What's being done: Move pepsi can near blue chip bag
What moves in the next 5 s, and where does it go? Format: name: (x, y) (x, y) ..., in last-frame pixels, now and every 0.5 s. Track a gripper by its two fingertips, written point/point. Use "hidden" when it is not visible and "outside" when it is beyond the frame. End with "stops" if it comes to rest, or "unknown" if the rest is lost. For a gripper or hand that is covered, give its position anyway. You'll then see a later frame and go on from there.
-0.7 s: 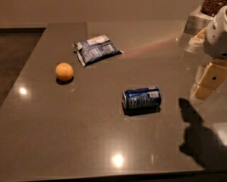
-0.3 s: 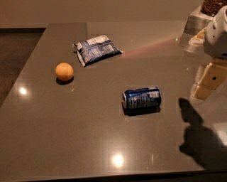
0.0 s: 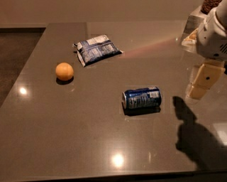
blue pepsi can: (142, 98) (142, 98) (142, 98) (142, 98) (142, 98) (141, 98) (140, 94) (137, 87) (126, 77) (117, 67) (112, 61)
robot gripper: (191, 102)/(183, 46) (177, 104)/(166, 52) (169, 108)/(155, 57) (163, 111)/(147, 63) (159, 113)/(143, 70) (154, 111)/(142, 80) (151, 103)/(144, 83) (147, 96)/(142, 78) (136, 85)/(132, 69) (125, 75)/(122, 60) (119, 68)/(118, 54)

